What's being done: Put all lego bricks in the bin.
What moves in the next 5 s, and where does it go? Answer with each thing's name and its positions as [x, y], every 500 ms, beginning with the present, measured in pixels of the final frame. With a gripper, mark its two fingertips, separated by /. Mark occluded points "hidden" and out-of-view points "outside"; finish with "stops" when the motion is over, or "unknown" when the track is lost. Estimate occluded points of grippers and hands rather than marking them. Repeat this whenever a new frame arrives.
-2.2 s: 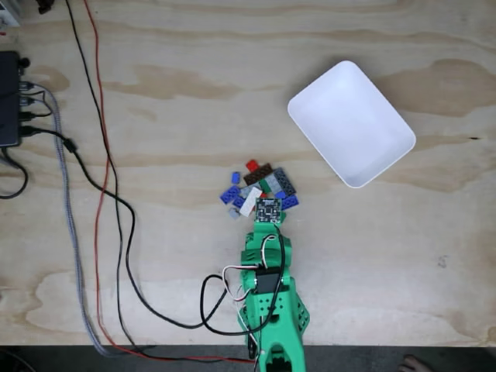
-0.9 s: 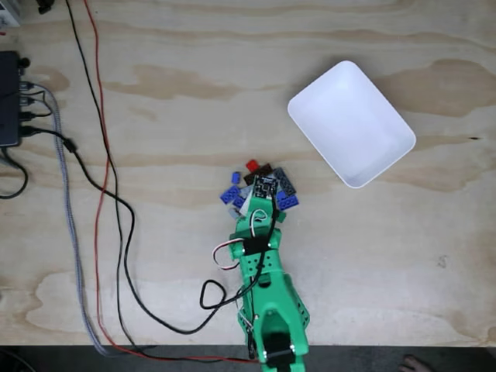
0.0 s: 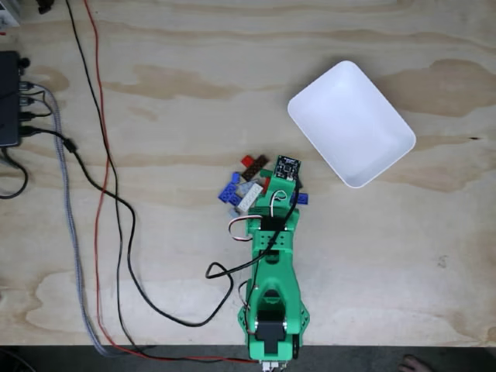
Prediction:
long red brick: [265, 187] hidden [265, 187] hidden hidden hidden [275, 170] hidden [329, 135] stops
green square brick: hidden [288, 215] hidden hidden [288, 215] hidden hidden [290, 215] hidden hidden [306, 160]
long blue brick: [298, 198] [314, 203] hidden [314, 203] [314, 203] [314, 203] [314, 203] hidden hidden hidden hidden
gripper: [279, 202]/[273, 200] [265, 200]/[260, 198] [328, 135]/[324, 132] [335, 129]/[320, 115] [274, 186]/[261, 179] [276, 189]/[273, 188] [293, 164]/[290, 162] [354, 141]/[345, 129] [293, 202]/[280, 196] [296, 211]/[288, 208] [309, 159]/[306, 157]

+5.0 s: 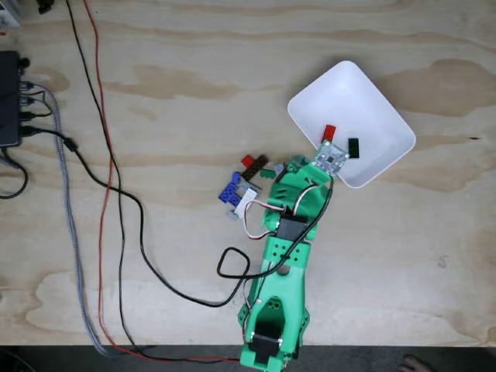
green square brick: [306, 160] hidden hidden [366, 152] [366, 152] [366, 152] hidden [366, 152] stops
long blue brick: hidden [314, 203] hidden hidden hidden [336, 157] hidden [335, 157] stops
small black brick: hidden [297, 200] hidden hidden [289, 205] [287, 206] [287, 206] hidden hidden hidden hidden
gripper: [309, 159]/[306, 157] [368, 146]/[361, 135] [304, 194]/[287, 181] [322, 212]/[306, 199] [327, 209]/[318, 202] [334, 166]/[324, 158] [363, 154]/[354, 141] [311, 172]/[304, 166] [290, 205]/[282, 201] [294, 212]/[289, 210] [292, 203]/[290, 202]

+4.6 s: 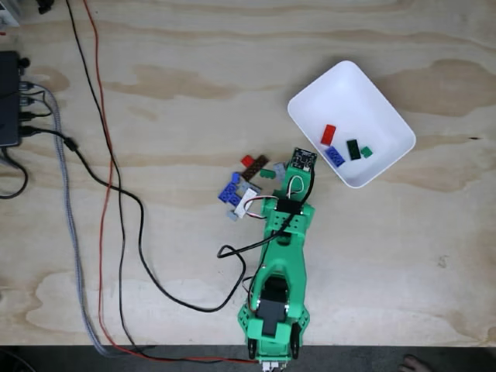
small blue brick: hidden hidden hidden hidden hidden hidden [315, 158] [336, 145] [345, 145] [355, 144] [357, 144]
gripper: [294, 210]/[288, 207] [292, 203]/[290, 202] [331, 146]/[329, 144] [362, 143]/[352, 126] [295, 196]/[282, 188] [312, 187]/[299, 180] [300, 175]/[297, 173] [356, 153]/[352, 143] [317, 163]/[309, 146] [305, 178]/[302, 163] [306, 178]/[305, 174]

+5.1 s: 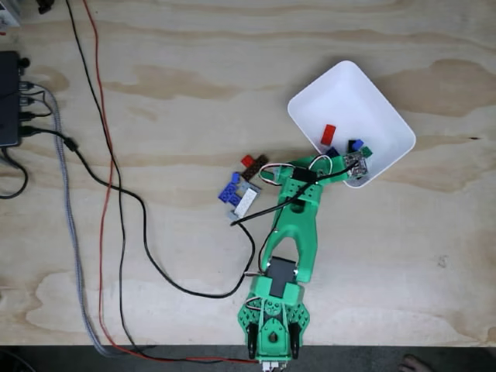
small blue brick: [357, 144] [357, 144] [349, 149] [346, 150] [346, 150] [346, 150] [346, 150] hidden [349, 170] stops
long dark gray brick: hidden [321, 143] [354, 145] [367, 146] stops
light gray flat brick: [278, 173] [279, 173] [279, 173] [279, 173] [279, 173] hidden [309, 139] hidden [330, 116] stops
narrow green brick: [266, 175] [266, 175] [266, 175] [266, 175] [266, 175] hidden [270, 193] [270, 193] hidden hidden hidden
gripper: [306, 179]/[305, 175] [329, 141]/[328, 137] [366, 145]/[365, 120] [277, 170]/[257, 164] [303, 181]/[284, 177] [286, 175]/[272, 173] [282, 158]/[278, 156] [354, 138]/[348, 131] [292, 163]/[276, 153] [292, 190]/[272, 188] [279, 191]/[277, 192]

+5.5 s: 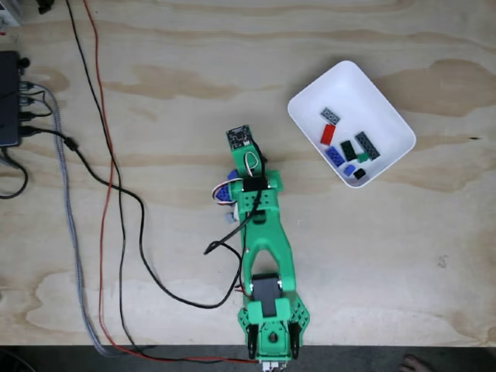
red square brick: hidden hidden hidden hidden hidden [286, 118] [240, 59] [222, 35] stops
long brown brick: [254, 167] hidden hidden hidden hidden hidden [275, 150] hidden hidden hidden [329, 106]
gripper: [263, 174]/[261, 175] [351, 125]/[346, 121] [314, 146]/[299, 130] [260, 174]/[248, 162] [263, 170]/[256, 161] [323, 131]/[318, 121] [361, 131]/[359, 119] [257, 142]/[238, 134] [286, 158]/[266, 159] [280, 134]/[275, 134] [276, 101]/[272, 99]

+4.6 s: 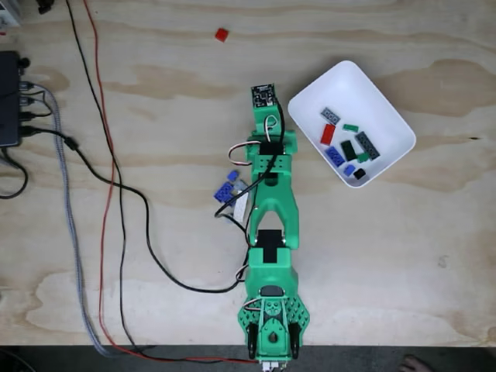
long brown brick: hidden [329, 106] hidden [350, 113] stops
small blue brick: [233, 175] [233, 175] [233, 175] [233, 175] hidden hidden [294, 133] hidden [338, 134] stops
gripper: [277, 138]/[273, 138] [318, 100]/[314, 96] [345, 125]/[334, 108] [242, 175]/[228, 167] [238, 175]/[231, 171] [245, 177]/[242, 176] [365, 124]/[363, 121] [319, 136]/[306, 120] [273, 206]/[259, 198] [261, 197]/[247, 190] [257, 195]/[242, 188]

